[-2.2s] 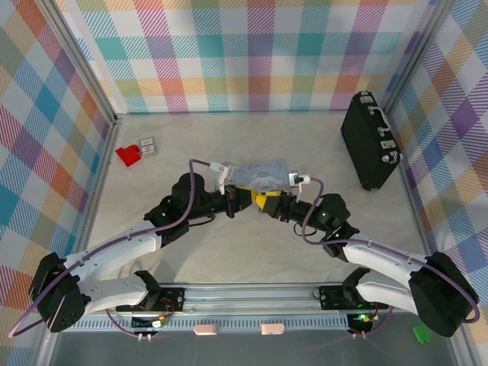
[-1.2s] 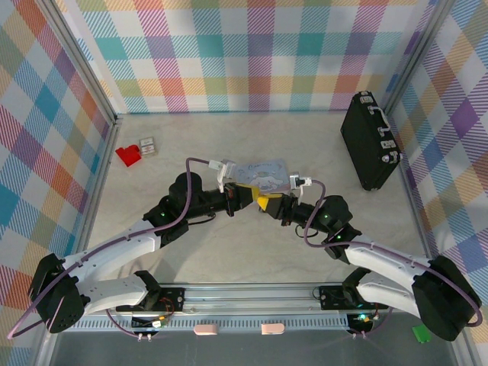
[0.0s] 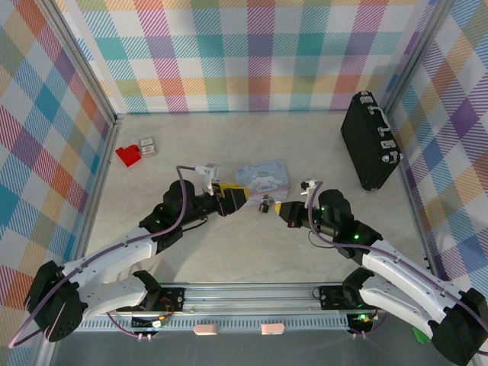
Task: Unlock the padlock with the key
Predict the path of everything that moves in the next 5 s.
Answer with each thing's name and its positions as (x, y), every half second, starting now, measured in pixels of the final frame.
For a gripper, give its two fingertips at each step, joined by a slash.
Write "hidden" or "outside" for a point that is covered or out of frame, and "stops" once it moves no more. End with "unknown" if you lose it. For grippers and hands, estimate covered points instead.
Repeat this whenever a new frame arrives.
small padlock: (265, 204) hidden hidden hidden hidden hidden hidden hidden (255, 209) hidden hidden
small key: (274, 203) (285, 208) (289, 210) (290, 213) (283, 220) (283, 218) (283, 216) (283, 214) (283, 214) (282, 214) (276, 217)
robot's left gripper: (238, 186)/(248, 189) (253, 207)/(265, 212) (257, 205)/(268, 209) (262, 203)/(266, 203) (263, 203)/(265, 203) (266, 206)/(268, 206) (263, 207)/(265, 207) (254, 213)/(259, 214) (247, 210)/(256, 211) (254, 208)/(258, 209) (256, 212)/(258, 212)
robot's right gripper: (277, 207)/(277, 207) (290, 215)/(290, 215) (291, 216)/(291, 216) (291, 219)/(291, 219) (285, 225)/(286, 225) (278, 223)/(279, 223) (281, 217)/(281, 217) (284, 218)/(285, 218) (284, 218)/(285, 218) (283, 217)/(283, 217) (278, 221)/(279, 221)

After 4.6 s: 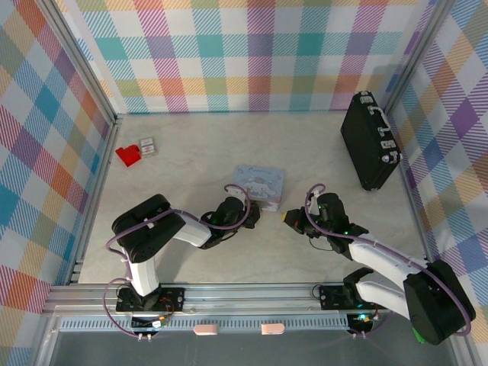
light blue tin box: (258, 188) (261, 191) (261, 188) (262, 186) (262, 184) (261, 184) (261, 183) (260, 180) (258, 178) (256, 175) (256, 174)
small padlock: hidden hidden hidden hidden (262, 204) (262, 203) (262, 202) (261, 199) (260, 195) (259, 191) (259, 189)
small key: (282, 214) (274, 218) (272, 217) (270, 215) (268, 214) (268, 213) (268, 212) (266, 208) (265, 204) (265, 200) (266, 197)
robot's left gripper: (255, 208)/(257, 208) (258, 212)/(260, 212) (262, 211)/(264, 211) (261, 205)/(263, 204) (262, 202)/(263, 201) (262, 201)/(264, 200) (262, 199)/(263, 198) (262, 197)/(263, 196) (261, 193)/(262, 192) (261, 188)/(262, 187) (261, 186)/(262, 185)
robot's right gripper: (283, 218)/(283, 218) (276, 223)/(277, 223) (276, 216)/(276, 217) (273, 220)/(274, 220) (269, 218)/(269, 219) (269, 217)/(269, 217) (269, 214)/(269, 214) (267, 211)/(267, 211) (266, 207)/(266, 207) (266, 201)/(266, 201) (267, 198)/(267, 198)

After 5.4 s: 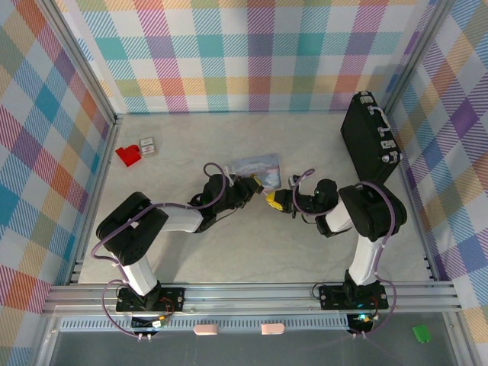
small key: (266, 194) (268, 193) (267, 192) (266, 193) (266, 194) (267, 199) stops
robot's right gripper: (268, 197)/(268, 197) (269, 195)/(269, 195) (266, 194)/(266, 194) (267, 195)/(267, 195) (267, 198)/(267, 198) (268, 201)/(268, 201) stops

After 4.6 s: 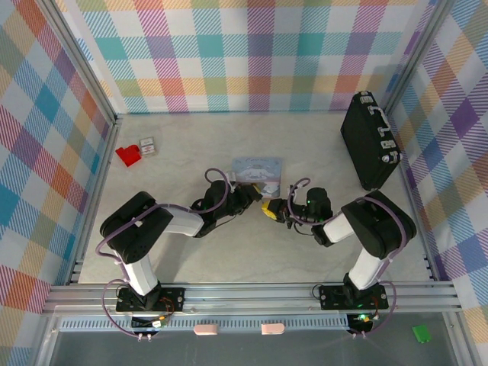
light blue tin box: (256, 178) (258, 179) (258, 179) (260, 181) (263, 182) (265, 183) stops
small key: (262, 202) (268, 202) (262, 205) (268, 208) (269, 207) (268, 207) (268, 211) stops
robot's right gripper: (262, 207)/(262, 207) (269, 205)/(270, 205) (263, 209)/(263, 210) (268, 211)/(268, 211) (269, 208)/(269, 208) (270, 211)/(270, 211) stops

